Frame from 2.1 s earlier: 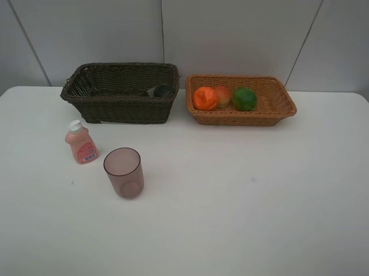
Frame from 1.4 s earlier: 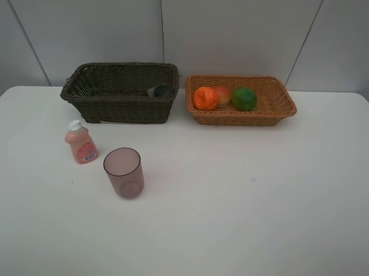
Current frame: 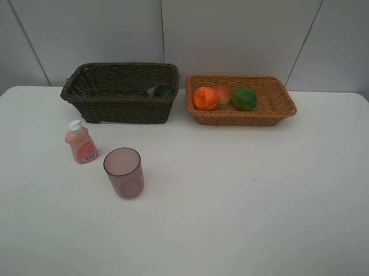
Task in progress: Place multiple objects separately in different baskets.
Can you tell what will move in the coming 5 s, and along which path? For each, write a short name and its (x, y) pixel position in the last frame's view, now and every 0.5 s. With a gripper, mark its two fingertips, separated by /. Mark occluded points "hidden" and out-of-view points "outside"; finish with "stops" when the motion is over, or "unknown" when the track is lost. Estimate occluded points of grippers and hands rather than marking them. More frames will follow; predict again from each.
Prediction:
translucent pink cup: (124, 173) (124, 173) (124, 173) (124, 173) (124, 173) (124, 173) (123, 174) (119, 175) (120, 163) (114, 88) (92, 56)
black robot gripper: outside (61, 110)/(20, 106) (116, 151)/(76, 138) (118, 156)/(76, 148) (121, 163)/(79, 159) (123, 171)/(85, 170) (119, 175)/(93, 177) (111, 177)/(107, 177) (112, 163)/(107, 163) (105, 84)/(100, 85) (80, 55)/(76, 56)

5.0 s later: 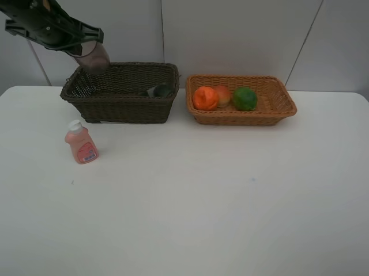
translucent pink cup: (92, 56) (103, 78) (103, 84) stops
pink bottle with white cap: (81, 143) (81, 143) (81, 143) (81, 143) (81, 143) (81, 143) (81, 143) (81, 143) (83, 145) (83, 144) (87, 102)
black robot gripper: (80, 55)/(76, 56) (94, 80)/(90, 80) (100, 87)/(88, 87) (92, 71)/(57, 66) (86, 105)/(61, 96) (85, 132)/(66, 120) (93, 144)/(72, 132) (95, 153)/(75, 140) (92, 150)/(79, 142) (92, 148)/(80, 140) (98, 101)/(84, 94)

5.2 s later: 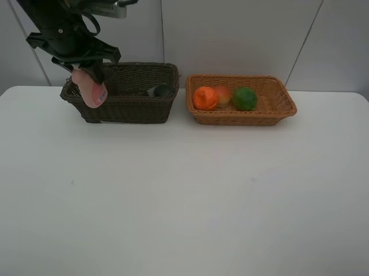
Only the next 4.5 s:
pink bottle with white cap: (89, 85) (106, 57) (116, 71) (128, 91) (131, 87) (129, 88) stops
black robot gripper: (100, 83)/(86, 75) (116, 56)/(103, 50) (125, 70)/(113, 65) (130, 74)/(105, 67) (97, 67)/(58, 60) (61, 66)/(16, 59) outside outside outside outside

